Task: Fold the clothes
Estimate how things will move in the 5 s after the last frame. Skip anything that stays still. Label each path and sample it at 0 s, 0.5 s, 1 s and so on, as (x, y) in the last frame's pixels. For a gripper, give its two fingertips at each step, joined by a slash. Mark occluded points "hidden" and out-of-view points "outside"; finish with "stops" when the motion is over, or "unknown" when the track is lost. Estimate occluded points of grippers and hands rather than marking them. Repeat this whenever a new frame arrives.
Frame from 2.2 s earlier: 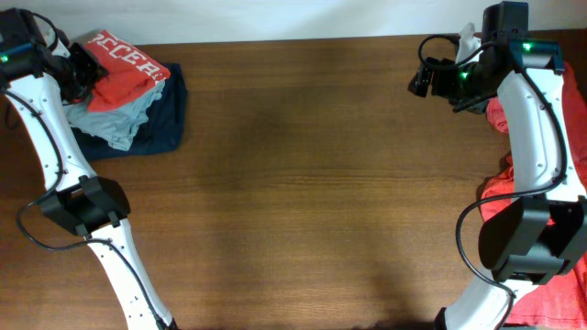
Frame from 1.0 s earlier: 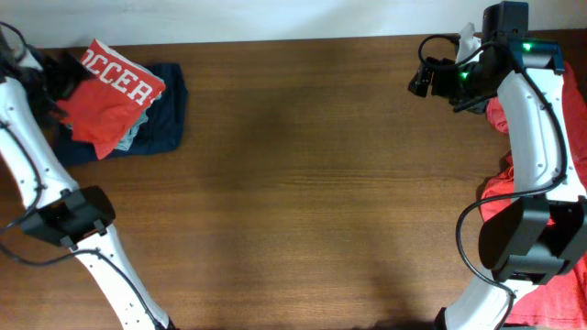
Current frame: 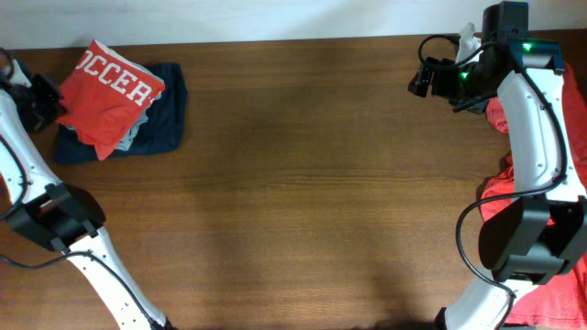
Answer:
robot's left gripper: (69, 112)/(69, 112) (66, 101)/(66, 101) (114, 59)/(118, 56) (154, 60)/(187, 39) stops
robot's right gripper: (409, 87)/(448, 99) (409, 87)/(448, 99) (409, 87)/(448, 99) (409, 87)/(448, 99) (409, 87)/(448, 99) (409, 87)/(448, 99) (410, 86)/(449, 98) (449, 76)/(507, 76) (496, 266)/(570, 246) (455, 274)/(516, 259) (427, 210)/(482, 197)

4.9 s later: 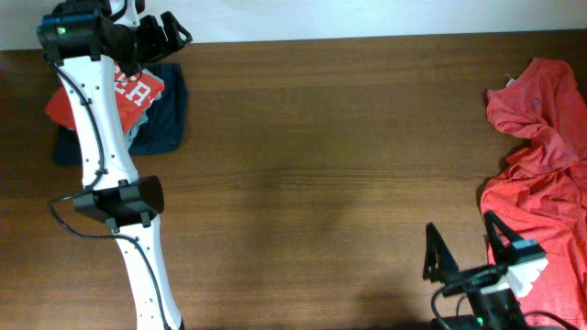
robot's left gripper: (156, 60)/(190, 39) (156, 60)/(190, 39) (156, 60)/(190, 39) (156, 60)/(190, 39) (156, 60)/(190, 39) (156, 60)/(190, 39) (112, 25)/(159, 5) (93, 117)/(149, 96) (141, 162)/(185, 148) (163, 208)/(202, 196) (165, 230)/(204, 218)
robot's right gripper: (430, 221)/(484, 208) (415, 195)/(466, 186) (409, 198)/(455, 195) stops

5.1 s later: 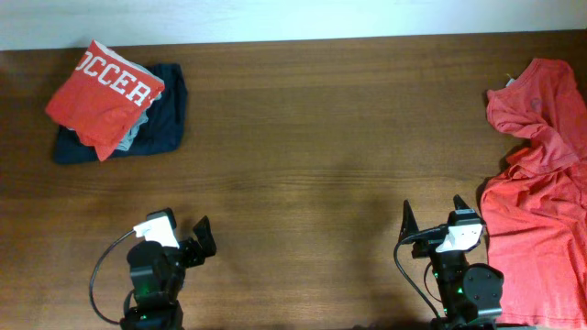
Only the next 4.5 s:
robot's left gripper: (166, 232)/(204, 220) (154, 223)/(195, 211) (155, 214)/(202, 211) stops

